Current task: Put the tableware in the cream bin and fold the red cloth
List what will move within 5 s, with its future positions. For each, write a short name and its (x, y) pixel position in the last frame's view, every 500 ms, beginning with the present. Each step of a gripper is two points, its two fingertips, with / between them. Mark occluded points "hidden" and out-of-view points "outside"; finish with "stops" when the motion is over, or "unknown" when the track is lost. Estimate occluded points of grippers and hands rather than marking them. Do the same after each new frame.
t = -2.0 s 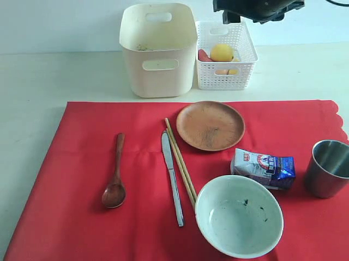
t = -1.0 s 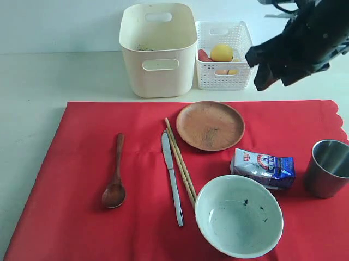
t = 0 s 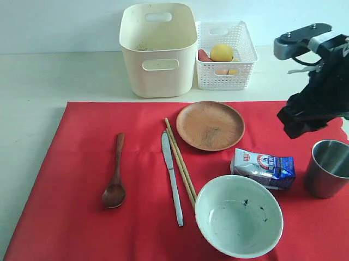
steel cup: (329, 169) (330, 171) (327, 160) (313, 108) (284, 36) (240, 22) (190, 20) (171, 27) (164, 40) (158, 46) (158, 46)
robot's right gripper: (285, 135)/(311, 123) (303, 176)/(325, 169) (317, 172)/(320, 172) (308, 111)/(310, 111) (275, 23)/(277, 23) (230, 11)/(232, 12) (183, 4)/(184, 4) (165, 14)/(166, 14) (158, 14)/(175, 12) (153, 4)/(171, 0) (224, 51)/(245, 41)

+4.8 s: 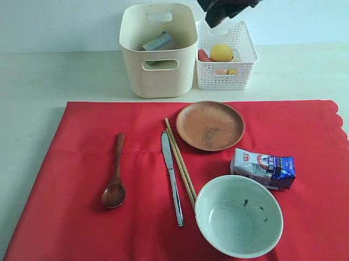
brown wooden plate: (210, 126) (210, 126) (210, 126) (210, 126) (208, 127) (206, 127) (197, 99) (187, 71) (176, 42) (162, 12) (160, 32)
robot's right gripper: (208, 24)/(228, 15) (227, 86)/(247, 77) (235, 108)/(255, 105) (225, 127)/(243, 125) (229, 123)/(235, 123) (231, 112)/(235, 112) (234, 92)/(237, 91) (223, 58)/(226, 58) outside outside (191, 12)/(193, 14)

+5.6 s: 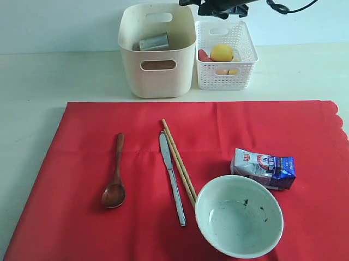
blue and silver milk carton: (263, 169) (263, 169) (263, 169) (263, 169) (263, 169) (267, 154) (271, 134) (267, 123) (269, 148) (274, 160) (265, 102)
robot's right gripper: (181, 1)/(200, 12) (227, 1)/(250, 1) (251, 45)/(276, 44) (274, 133)/(297, 119) (272, 164)/(295, 137) (268, 180)/(284, 157) (269, 173)/(282, 154) (262, 83)/(267, 78) (255, 75)/(259, 73) (254, 158)/(287, 147) (251, 119)/(276, 111)

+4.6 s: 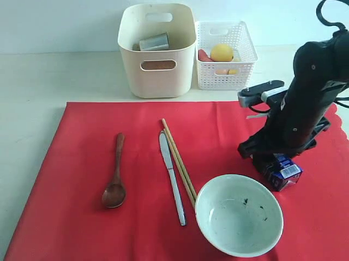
blue and silver milk carton: (274, 160) (263, 88) (232, 23) (220, 30) (213, 45) (208, 54) stops
pale green bowl: (239, 215) (239, 215) (239, 215) (239, 215) (239, 215) (239, 215) (239, 215) (239, 215) (239, 215) (232, 204) (208, 119)
yellow lemon: (221, 53) (221, 53) (221, 53) (222, 55) (224, 53) (227, 50) stops
robot's right gripper: (256, 167)/(284, 157) (246, 91)/(272, 84) (217, 24)/(241, 17) (209, 35)/(229, 29) (206, 34)/(230, 30) (222, 21)/(253, 16) (240, 39)/(259, 36) (243, 142)/(261, 136) (239, 182)/(256, 175) (245, 193)/(254, 190) (233, 99)/(236, 98)

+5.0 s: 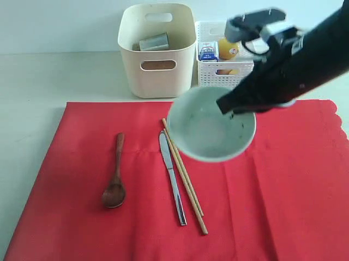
pale green bowl: (211, 123) (172, 58) (149, 25) (157, 59) (157, 62) (157, 63) hidden hidden hidden hidden hidden
dark wooden spoon: (116, 174) (116, 174) (116, 174) (116, 174) (116, 174) (116, 174) (116, 174) (116, 174) (120, 169) (129, 160) (153, 88)
robot's right gripper: (234, 109)/(237, 108) outside outside (157, 9)/(179, 0) outside (169, 48)/(194, 40) (114, 117)/(139, 104) (100, 165)/(126, 151) (114, 169)/(133, 157) (126, 163)/(130, 160) (132, 77)/(137, 75)

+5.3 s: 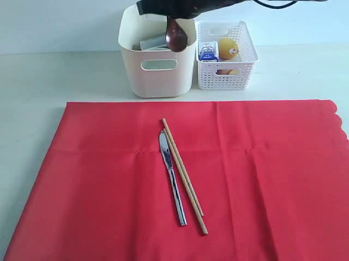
dark wooden spoon: (173, 25) (165, 10) (162, 33) (155, 52) stops
pair of wooden chopsticks: (184, 175) (184, 175) (184, 175) (184, 175) (184, 175) (184, 175) (184, 175) (186, 175) (191, 172) (191, 169) (158, 79)
robot's right gripper: (161, 5)/(166, 4) outside outside outside (171, 46)/(197, 37) (167, 139)/(190, 124) (168, 173)/(190, 158) (177, 178)/(198, 163) (184, 173)/(193, 166) (184, 169)/(191, 165) (157, 89)/(164, 84)

